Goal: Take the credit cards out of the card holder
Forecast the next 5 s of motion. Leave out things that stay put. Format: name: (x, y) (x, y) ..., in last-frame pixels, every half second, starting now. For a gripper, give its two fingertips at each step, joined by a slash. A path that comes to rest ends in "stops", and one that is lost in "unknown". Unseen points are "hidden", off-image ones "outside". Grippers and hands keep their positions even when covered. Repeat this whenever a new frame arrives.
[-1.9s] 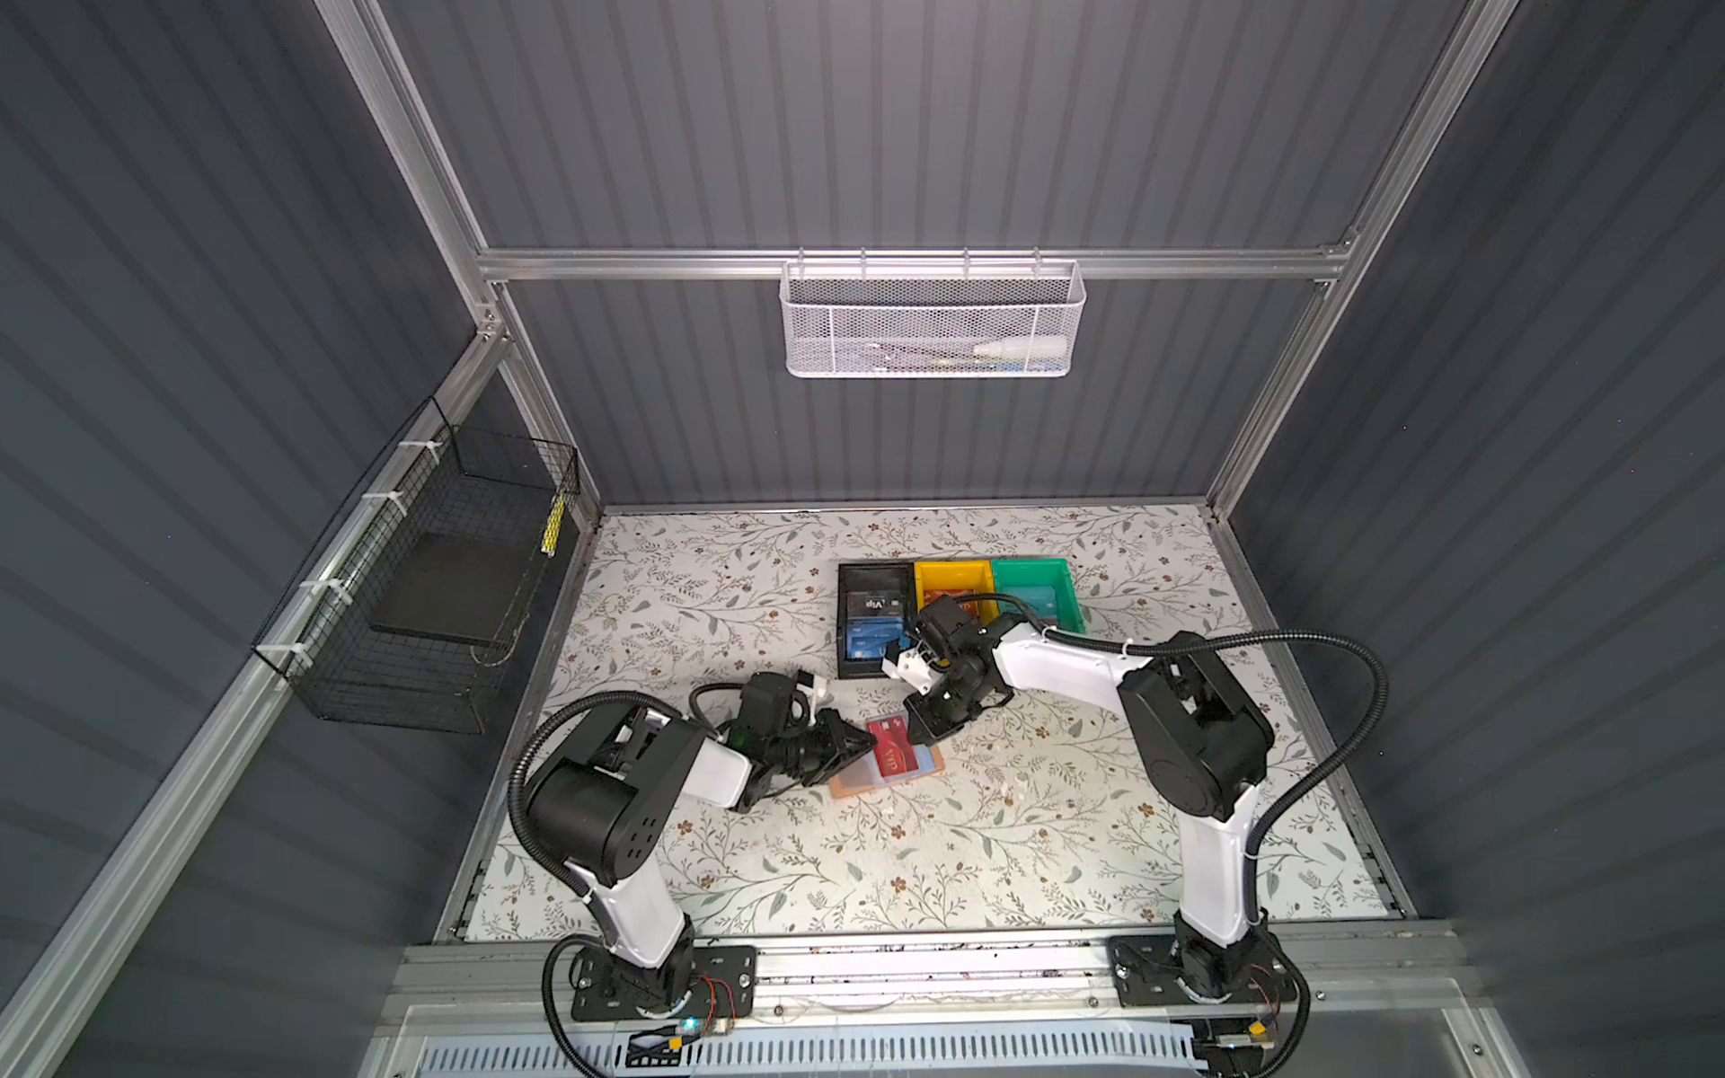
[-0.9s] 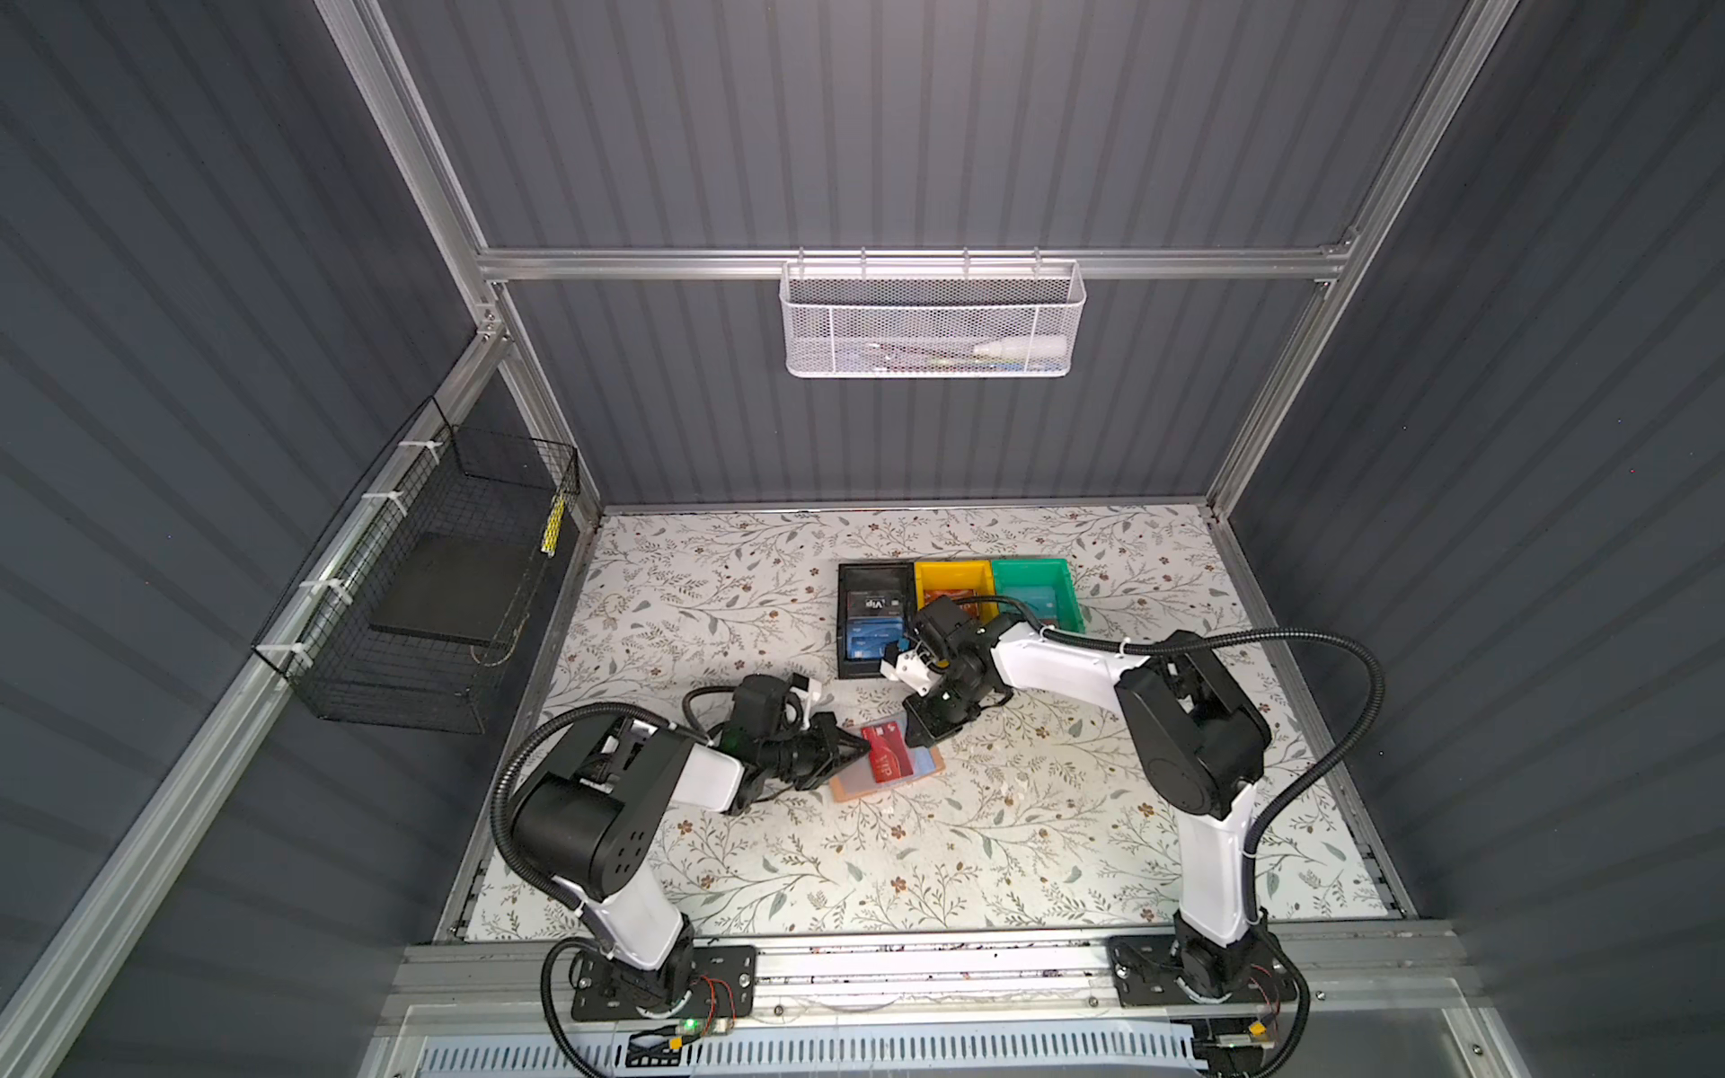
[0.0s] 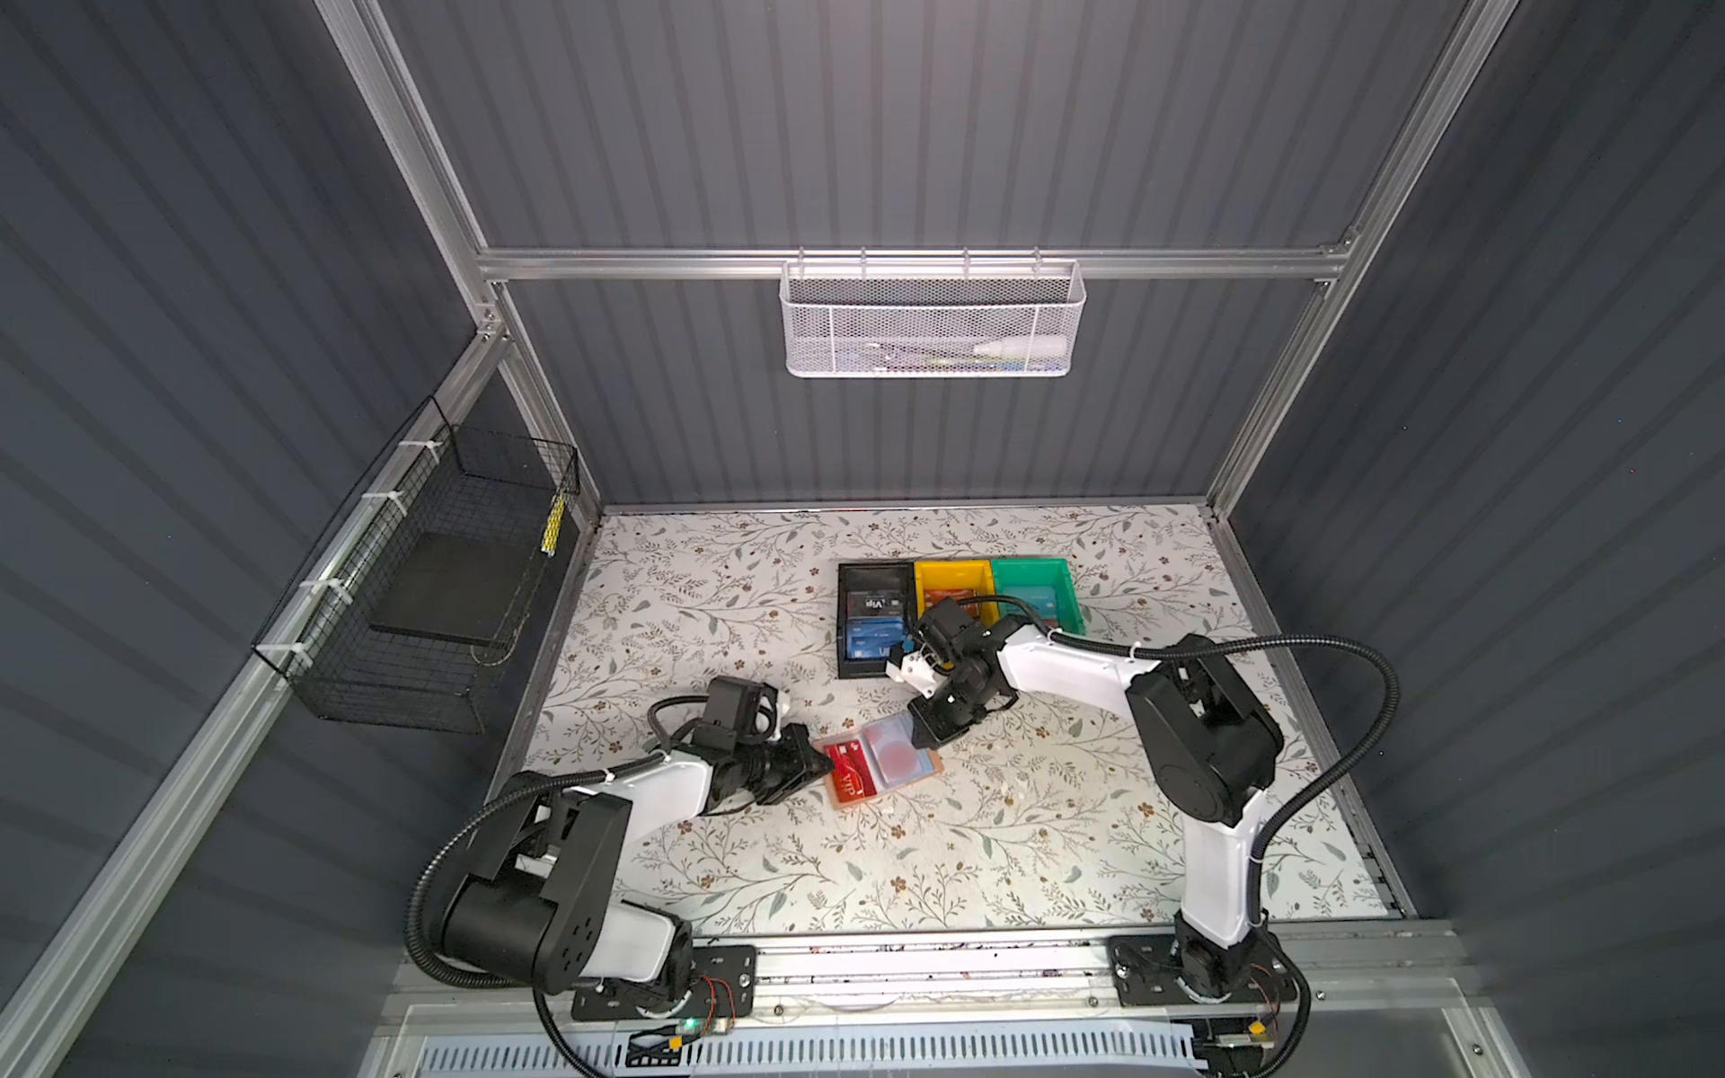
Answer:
red credit card: (849, 768) (850, 768) (852, 768) (852, 768) (849, 768) (825, 763) (809, 744) (829, 738) (849, 722) stops
robot's left gripper: (831, 767)/(831, 766) (832, 768)/(833, 767) (834, 767)/(834, 766) (834, 767)/(835, 766) (834, 765)/(834, 765) (812, 754)/(812, 754) (798, 735)/(798, 735) (812, 740)/(813, 739) (832, 718)/(833, 717) stops
robot's right gripper: (915, 744)/(918, 743) (918, 745)/(920, 744) (913, 749)/(915, 748) (913, 737)/(916, 735) (887, 747)/(890, 745) (856, 769)/(859, 767) (850, 768)/(855, 765) (862, 739)/(878, 730) (874, 735)/(889, 731) (864, 733)/(876, 731) (861, 719)/(861, 719)

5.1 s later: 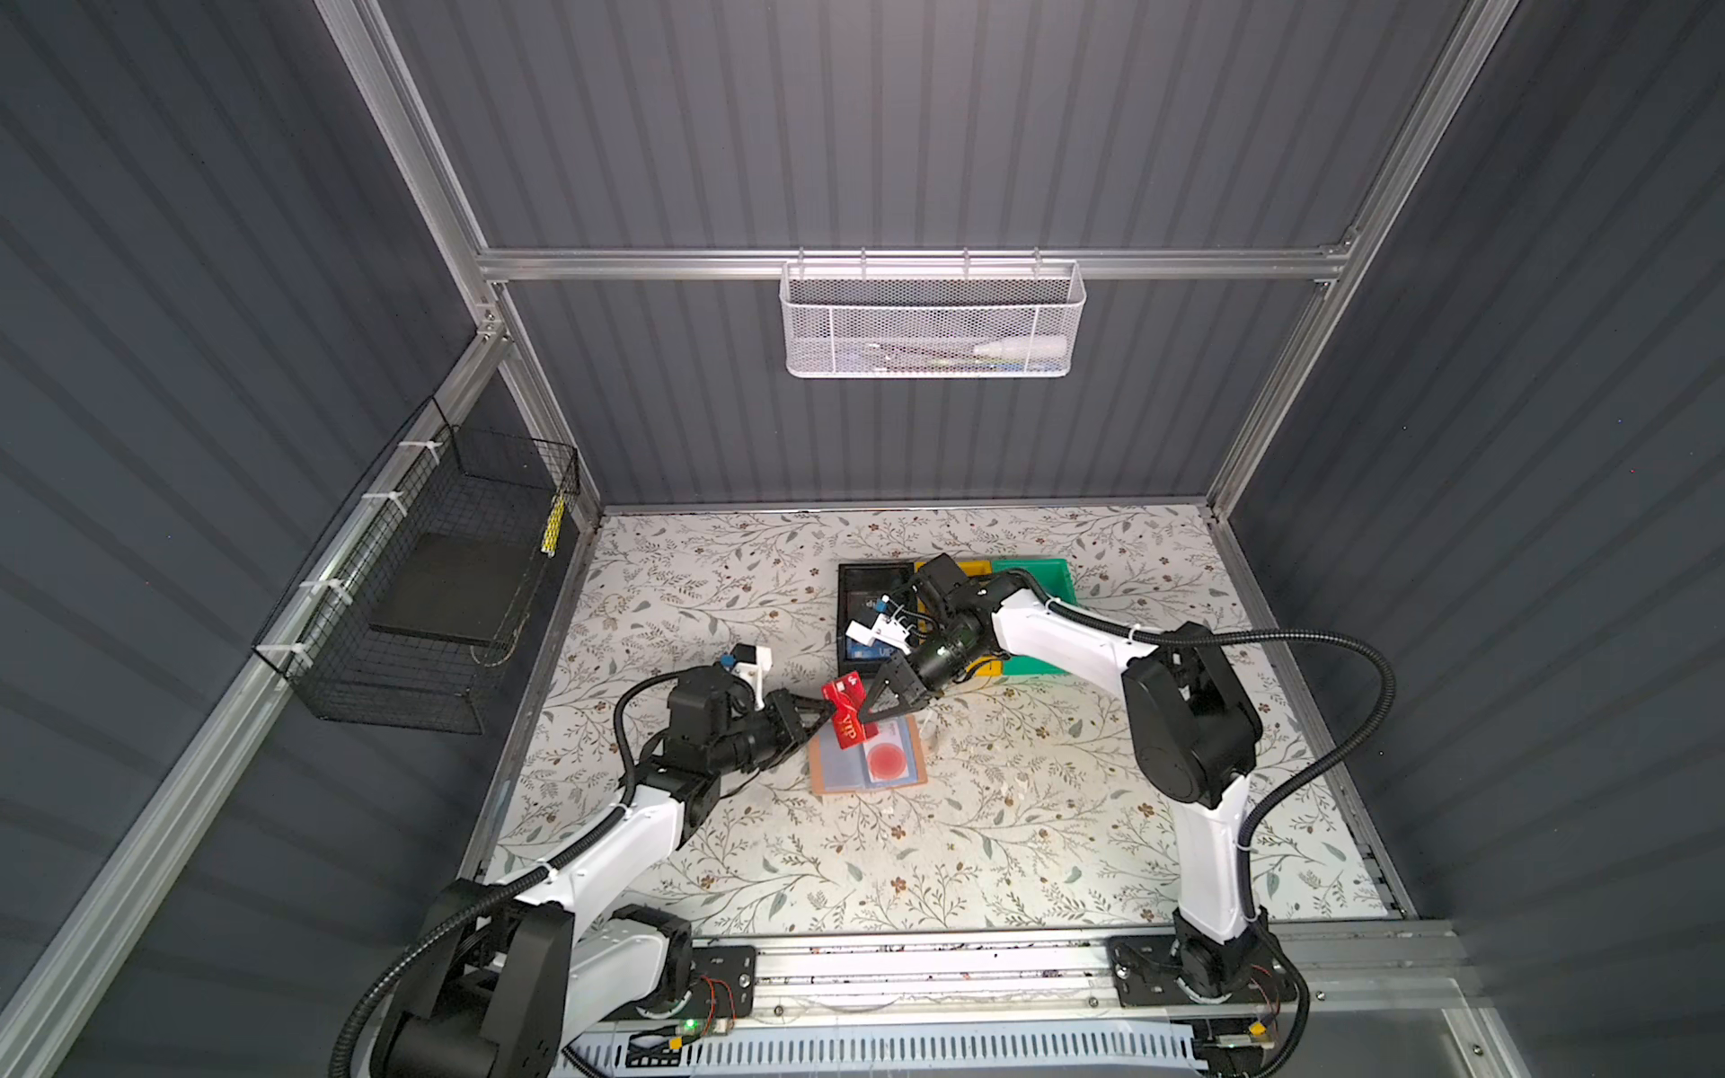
red credit card: (849, 709) (889, 693) (960, 625) (960, 634) (958, 636) (954, 639) (954, 639) (954, 639) hidden hidden hidden
robot's left gripper: (831, 711)/(835, 708) (820, 730)/(827, 724) (822, 729)/(829, 723) (824, 732)/(831, 725) (827, 737)/(834, 731) (828, 739)/(836, 733) (832, 736)/(838, 730) (834, 732)/(841, 727) (850, 750)/(856, 745) stops
robot's right gripper: (860, 719)/(861, 719) (903, 700)/(904, 700) (989, 637)/(989, 636) (994, 631)/(994, 630) (984, 628)/(984, 627) (977, 645)/(977, 645) (975, 647)/(974, 637) (970, 618)/(972, 605) (930, 707)/(941, 693) (884, 752)/(893, 746) (892, 752)/(900, 748)

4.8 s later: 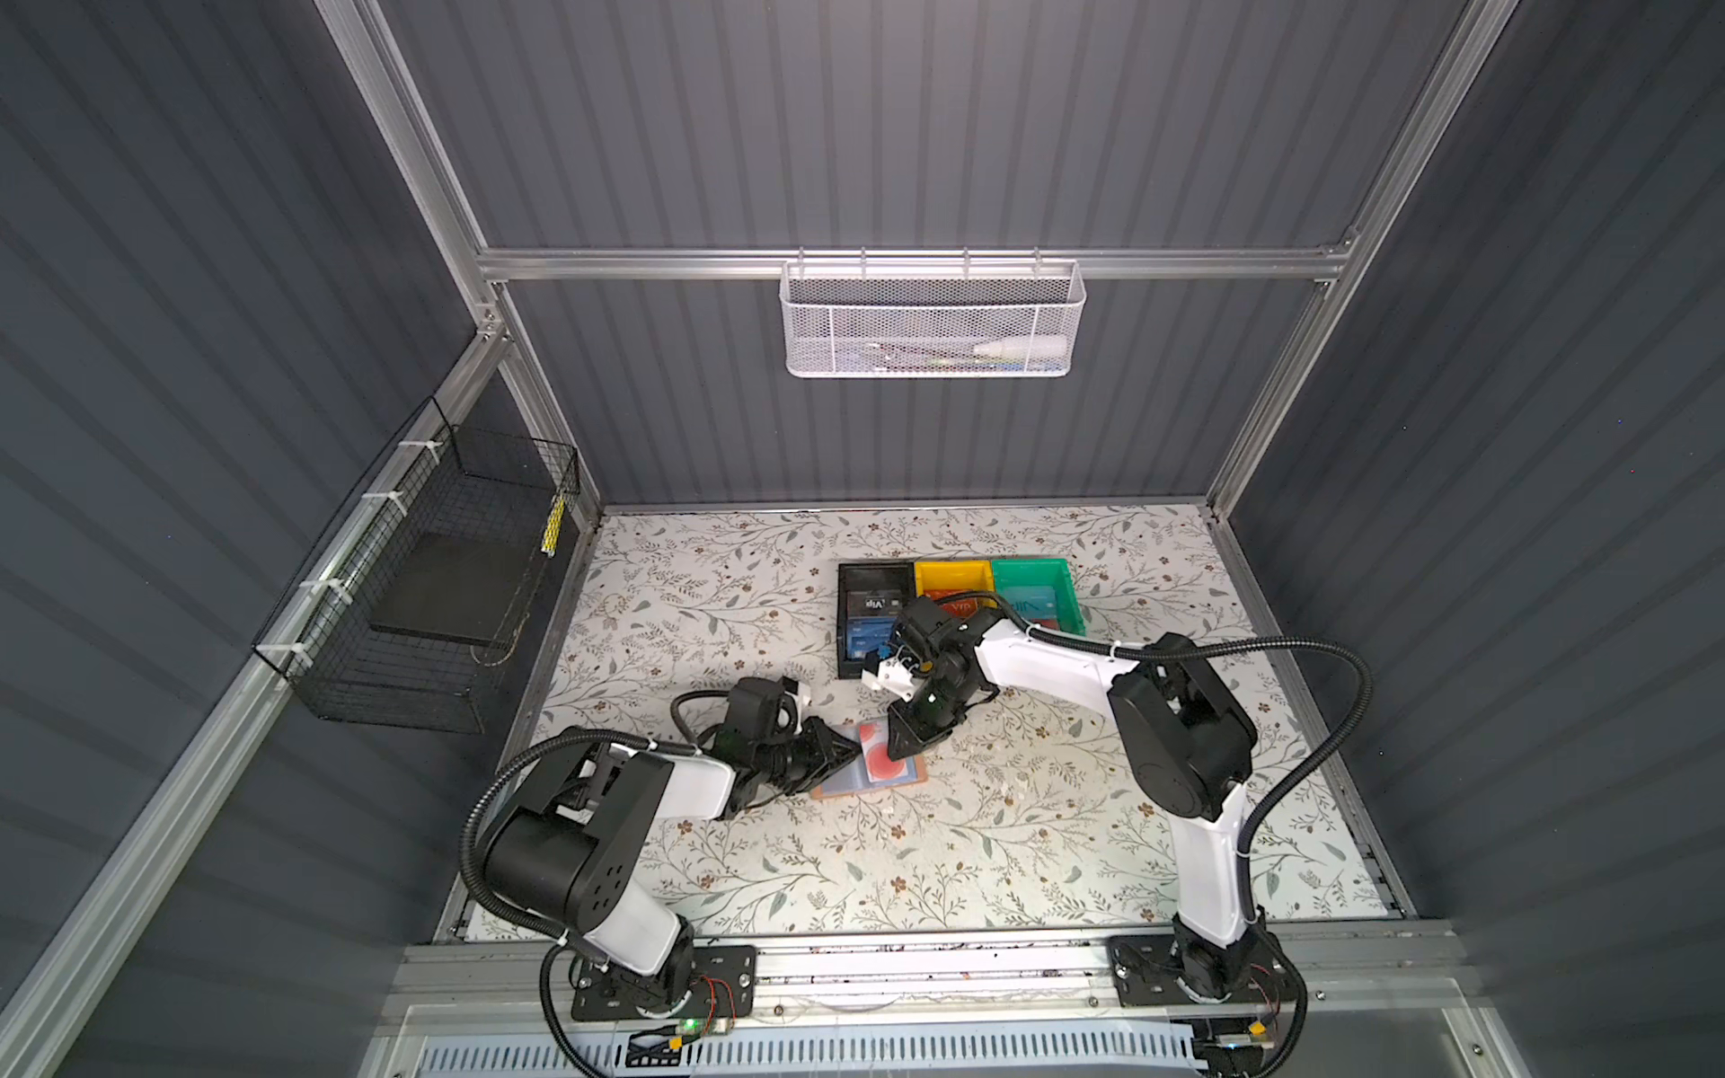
white card with red circles: (881, 752) (881, 752) (879, 752) (879, 752) (879, 752) (869, 755) (850, 761) (833, 749) (849, 720) (870, 698) (910, 686)
robot's left gripper: (855, 755)/(860, 750) (857, 751)/(862, 746) (859, 749)/(864, 745) (860, 749)/(863, 747) (862, 748)/(863, 748) (850, 751)/(850, 751) (833, 760)/(833, 760) (818, 742)/(819, 742) (833, 714)/(834, 713) (859, 686)/(860, 685) (864, 691)/(865, 690)
robot's right gripper: (891, 757)/(899, 753) (893, 750)/(901, 746) (890, 756)/(897, 753) (889, 757)/(896, 754) (890, 756)/(897, 754) (891, 756)/(898, 754) (893, 756)/(901, 753) (895, 727)/(905, 722) (907, 704)/(918, 702) (892, 698)/(902, 698) (885, 689)/(885, 689)

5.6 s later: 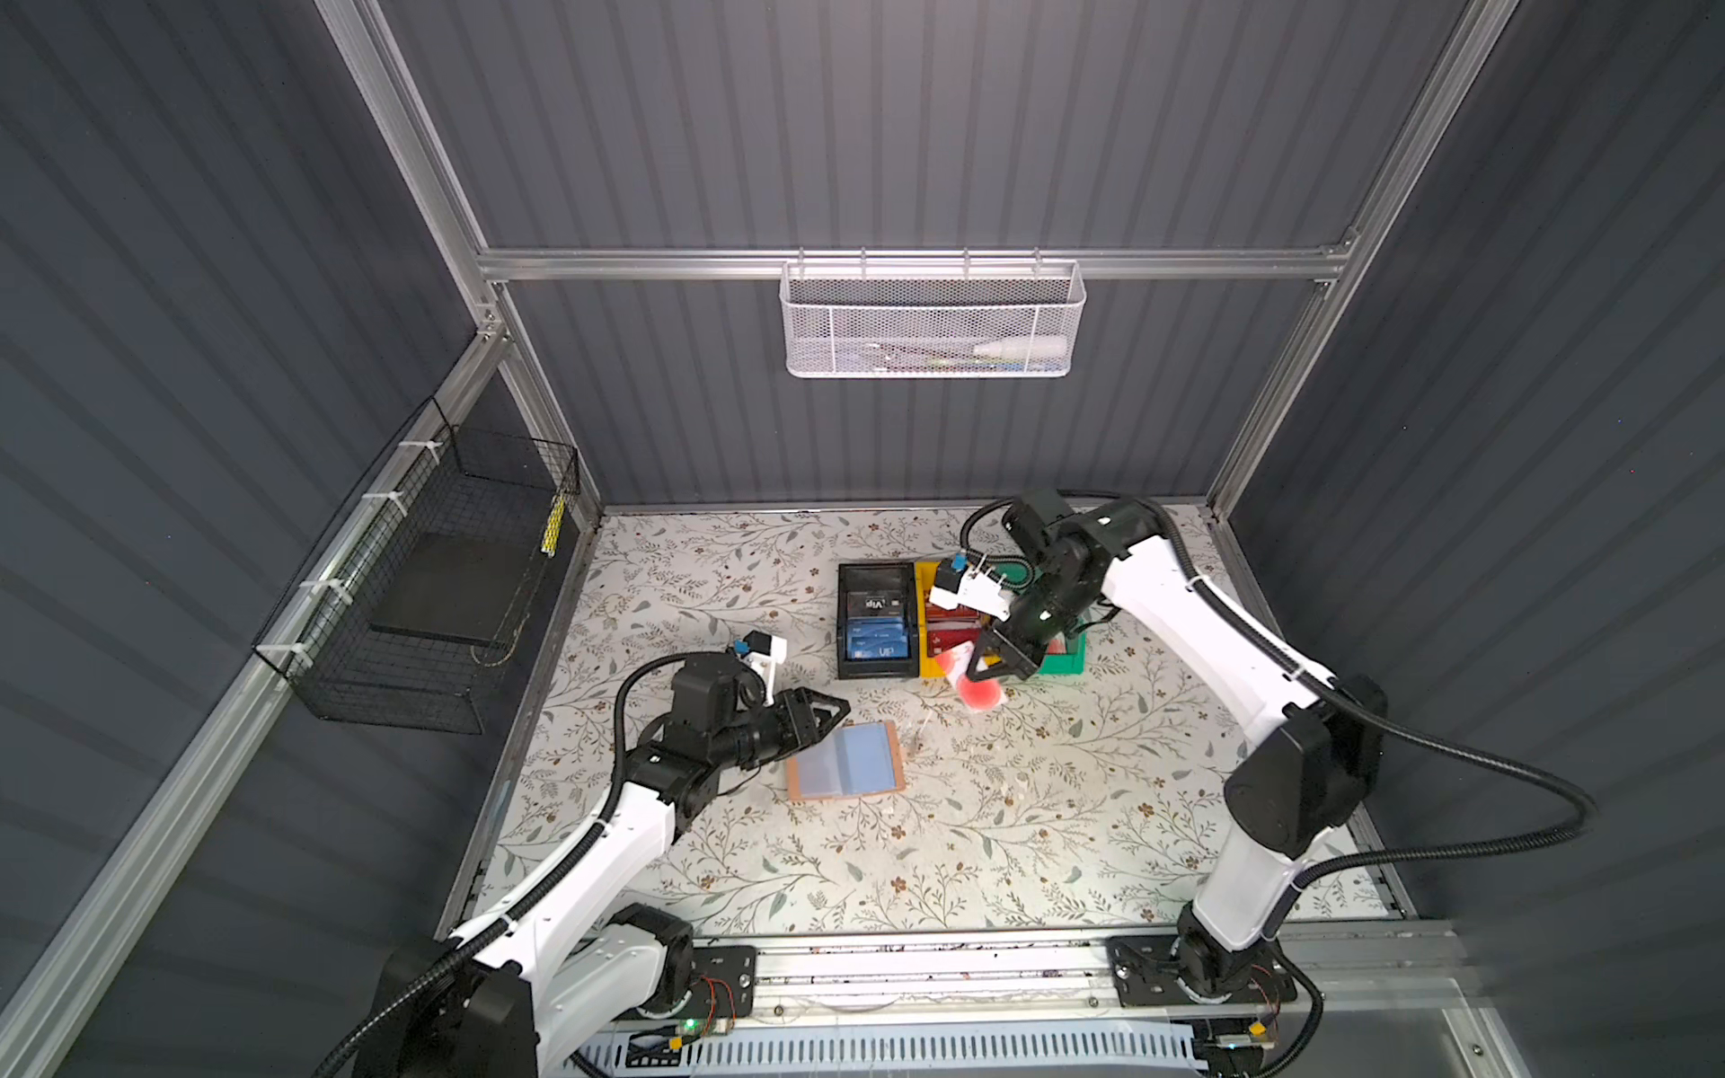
white card with red circles: (973, 679) (1083, 612) (1062, 604) (1046, 624) (1041, 631) stops
robot's left gripper: (832, 716)/(848, 707) (826, 718)/(845, 708) (825, 721)/(845, 711) (824, 723)/(844, 712) (824, 726)/(844, 715) (823, 725)/(843, 714) (823, 725)/(843, 714) (803, 717)/(833, 704) (689, 638)/(760, 629) (656, 673)/(726, 670) (661, 673)/(726, 668)
robot's right gripper: (972, 676)/(972, 676) (1082, 612)/(1083, 612) (1064, 597)/(1064, 597) (1048, 619)/(1048, 618) (1042, 634)/(1042, 634) (1034, 648)/(1034, 644) (1032, 644)/(1034, 629) (1035, 642)/(1057, 593) (1137, 619)/(1207, 613) (1114, 649)/(1175, 649) (1118, 640)/(1180, 642)

